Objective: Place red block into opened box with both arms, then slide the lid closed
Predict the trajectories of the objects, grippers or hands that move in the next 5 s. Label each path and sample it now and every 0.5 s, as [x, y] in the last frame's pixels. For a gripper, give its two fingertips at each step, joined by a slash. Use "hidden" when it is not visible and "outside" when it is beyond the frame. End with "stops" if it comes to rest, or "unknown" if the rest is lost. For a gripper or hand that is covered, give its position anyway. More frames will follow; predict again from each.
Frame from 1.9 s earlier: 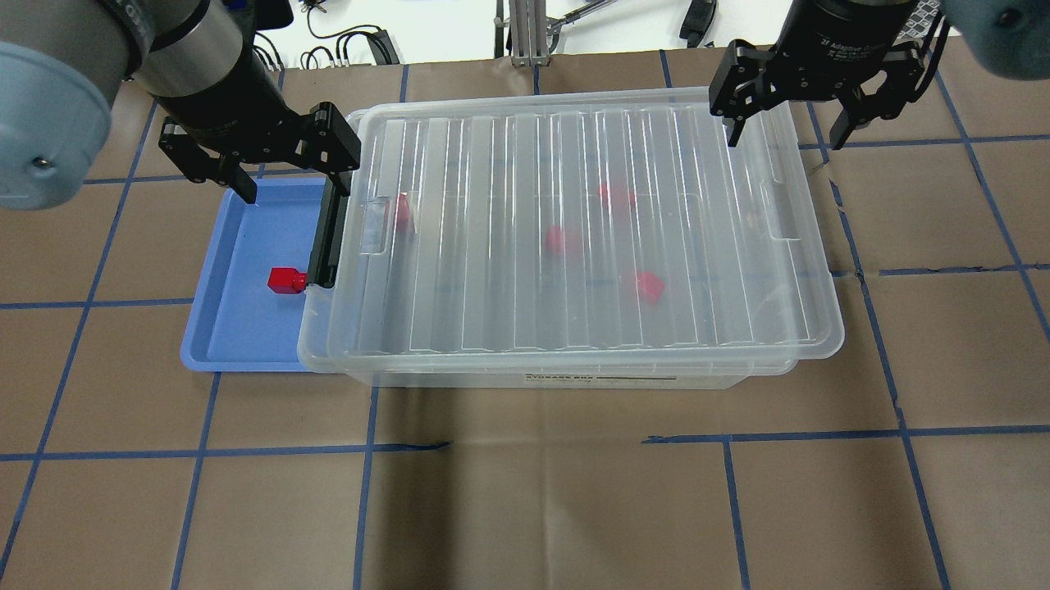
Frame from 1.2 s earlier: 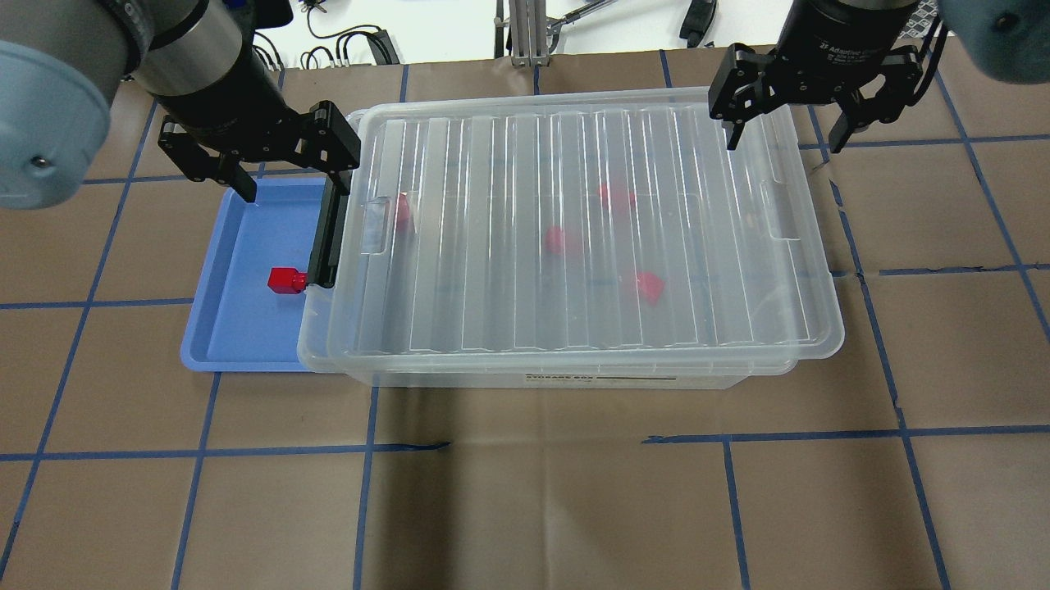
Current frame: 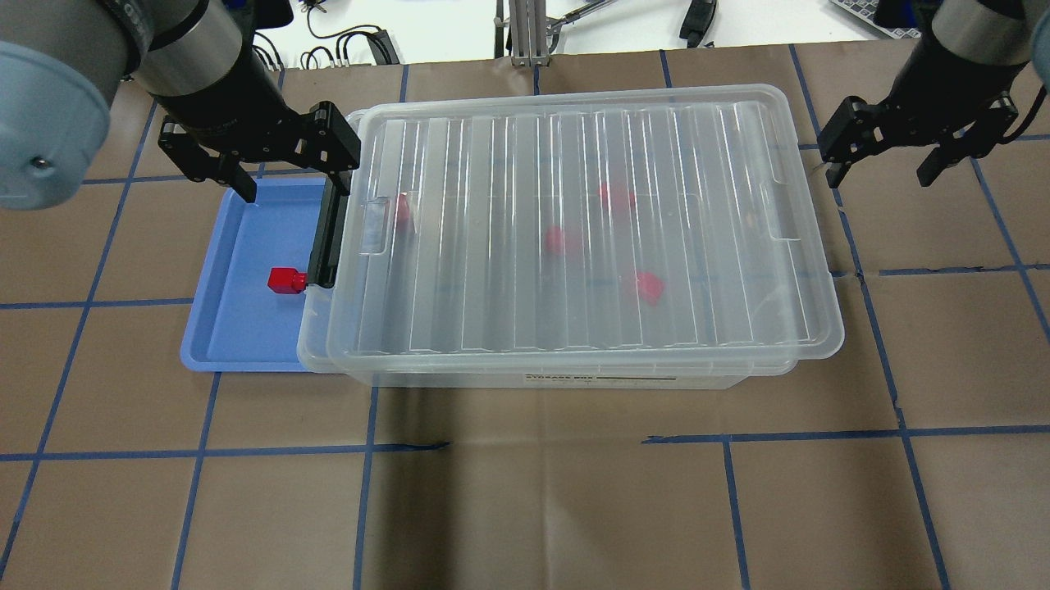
clear plastic lid: [577, 226] [577, 226] [577, 226] [577, 226] [595, 227] [625, 228] [661, 228] [696, 228] [731, 229] [764, 229] [778, 229]
robot's left gripper: [259, 195]/[345, 188] [258, 192]/[344, 185] [259, 193]/[345, 185] [259, 192]/[345, 185] [259, 192]/[344, 185] [258, 193]/[344, 186] [259, 193]/[345, 186] [256, 189]/[342, 185] [264, 190]/[339, 210] [251, 183]/[293, 234] [215, 192]/[241, 248]
robot's right gripper: [833, 181]/[918, 180] [812, 219]/[888, 218] [802, 230]/[876, 229] [800, 229]/[871, 227] [809, 231]/[880, 226] [850, 235]/[921, 224] [881, 235]/[951, 222] [910, 235]/[980, 220] [946, 240]/[1017, 225] [992, 243]/outside [1007, 241]/outside

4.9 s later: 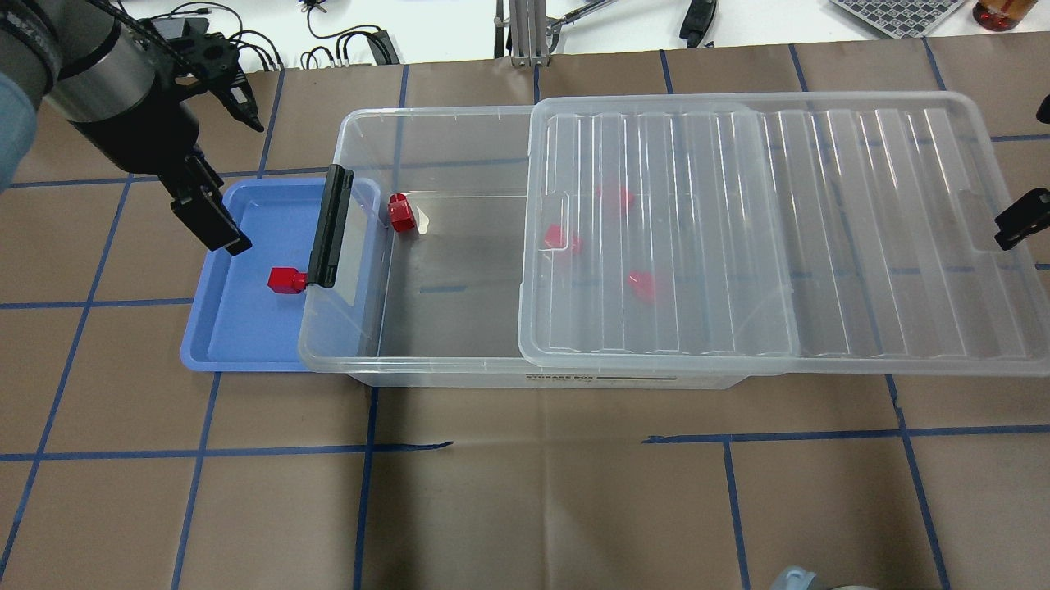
red block: [287, 280] [287, 280] [287, 280] [287, 280] [287, 280] [287, 280] [286, 277] [266, 240] [232, 218] [296, 200] [380, 206]
robot's left gripper: [218, 192]/[245, 248] [220, 194]/[238, 248] [248, 193]/[248, 247] [262, 205]/[247, 256] [280, 239]/[263, 287] [291, 264]/[276, 309] [287, 271]/[280, 290] [268, 235]/[262, 254] [230, 211]/[221, 232] [284, 197]/[279, 219] [379, 198]/[378, 219]
robot's right gripper: [1005, 242]/outside [1013, 226]/outside [964, 178]/outside [857, 131]/[950, 131] [752, 129]/[844, 133] [736, 131]/[827, 135] stops

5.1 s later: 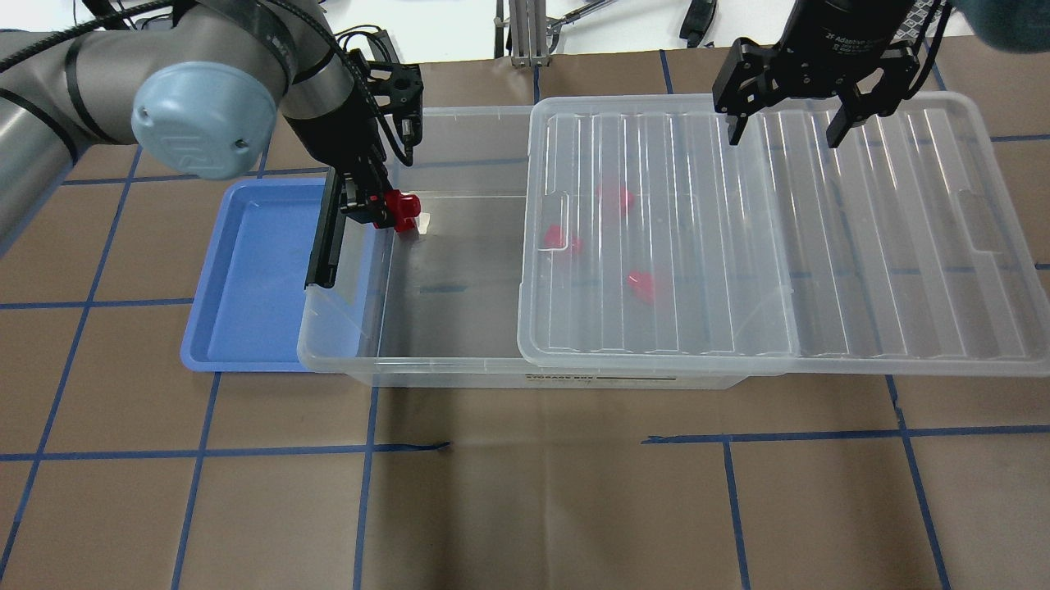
red block: [397, 208] [421, 242] [428, 260] [434, 277] [437, 290] stops
robot's left gripper: [388, 202]/[388, 224] [413, 236]/[413, 255] [427, 272]/[427, 290] [433, 276]/[433, 296] [431, 253]/[430, 292] [413, 212]/[411, 263] [386, 177]/[386, 234] [327, 152]/[344, 214] [309, 134]/[353, 189] [294, 131]/[371, 151] [289, 137]/[372, 143]
robot's right gripper: [736, 139]/[826, 142] [736, 138]/[827, 141] [736, 139]/[827, 142] [736, 140]/[827, 143] [737, 140]/[827, 142] [742, 138]/[834, 141] [798, 121]/[893, 120] [943, 115]/[1040, 112] outside outside outside

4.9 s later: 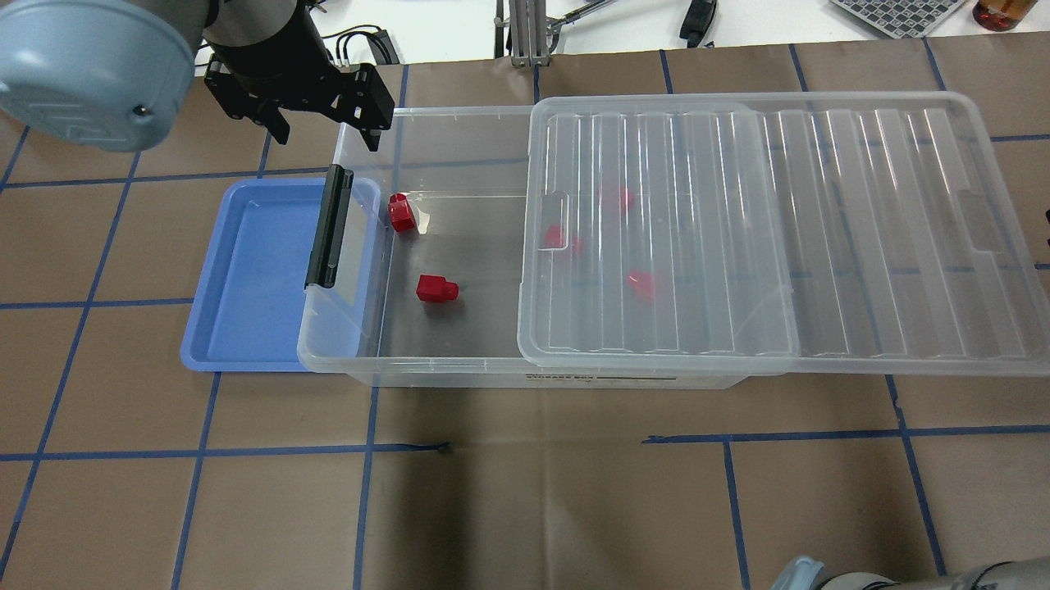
clear plastic lid: [778, 229] [778, 229] [760, 229] [743, 229] [721, 228] [694, 227] [665, 226] [640, 226] [619, 226] [599, 226] [580, 226]
robot's right gripper: outside [1046, 249]/outside [1014, 256]/outside [995, 251]/outside [974, 245]/[1048, 251] [947, 238]/[1021, 242] [915, 232]/[989, 237] [888, 230]/[961, 233] [868, 236]/[940, 241] [845, 235]/[916, 240] [828, 232]/[899, 239]

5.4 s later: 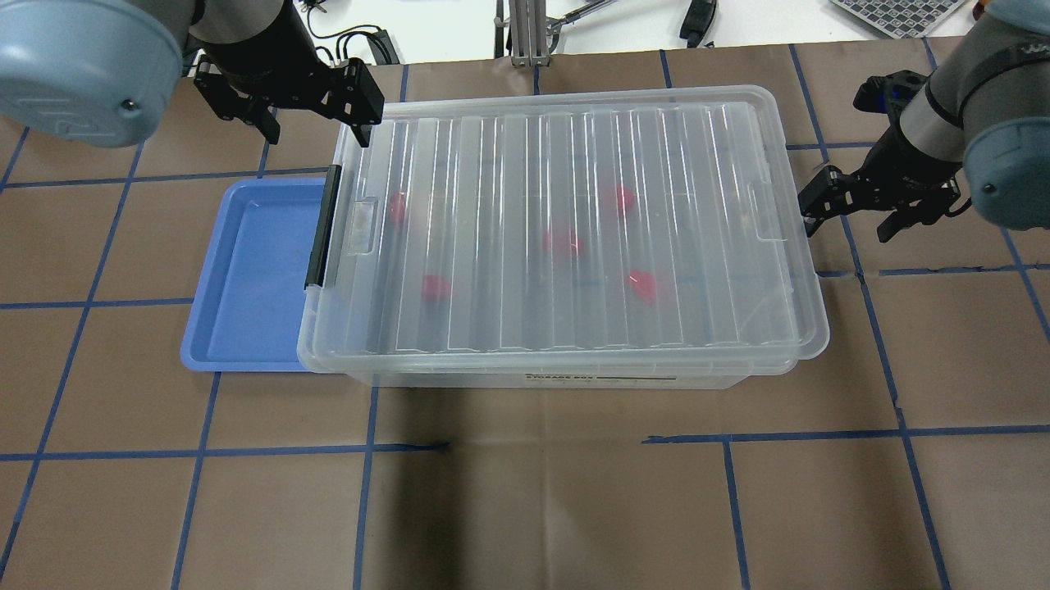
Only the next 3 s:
robot's right gripper: [808, 231]/[878, 236] [824, 217]/[895, 219] [857, 158]/[939, 157] [773, 139]/[864, 140] [723, 147]/[815, 150] [728, 141]/[820, 145] [749, 137]/[841, 144]

